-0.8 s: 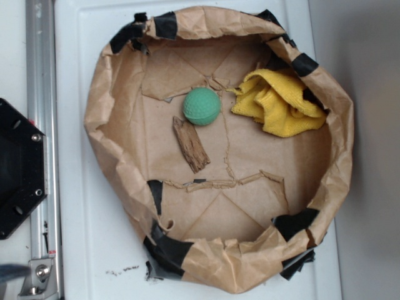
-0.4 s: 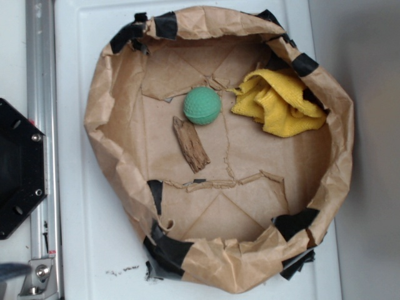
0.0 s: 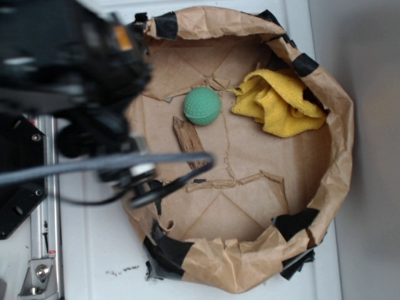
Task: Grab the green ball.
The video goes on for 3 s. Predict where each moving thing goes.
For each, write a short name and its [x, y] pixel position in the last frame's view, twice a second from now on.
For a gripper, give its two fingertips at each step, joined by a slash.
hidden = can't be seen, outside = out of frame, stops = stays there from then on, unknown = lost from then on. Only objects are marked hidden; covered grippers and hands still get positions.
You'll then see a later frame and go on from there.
green ball: [202, 106] [202, 106] [202, 106] [209, 113] [213, 118] [217, 126] [231, 141]
robot's right gripper: [109, 85]/[136, 163] [180, 85]/[214, 138] [178, 68]/[212, 115] [207, 88]/[234, 132] [223, 117]/[239, 151] [218, 122]/[230, 149] [262, 147]/[266, 188]

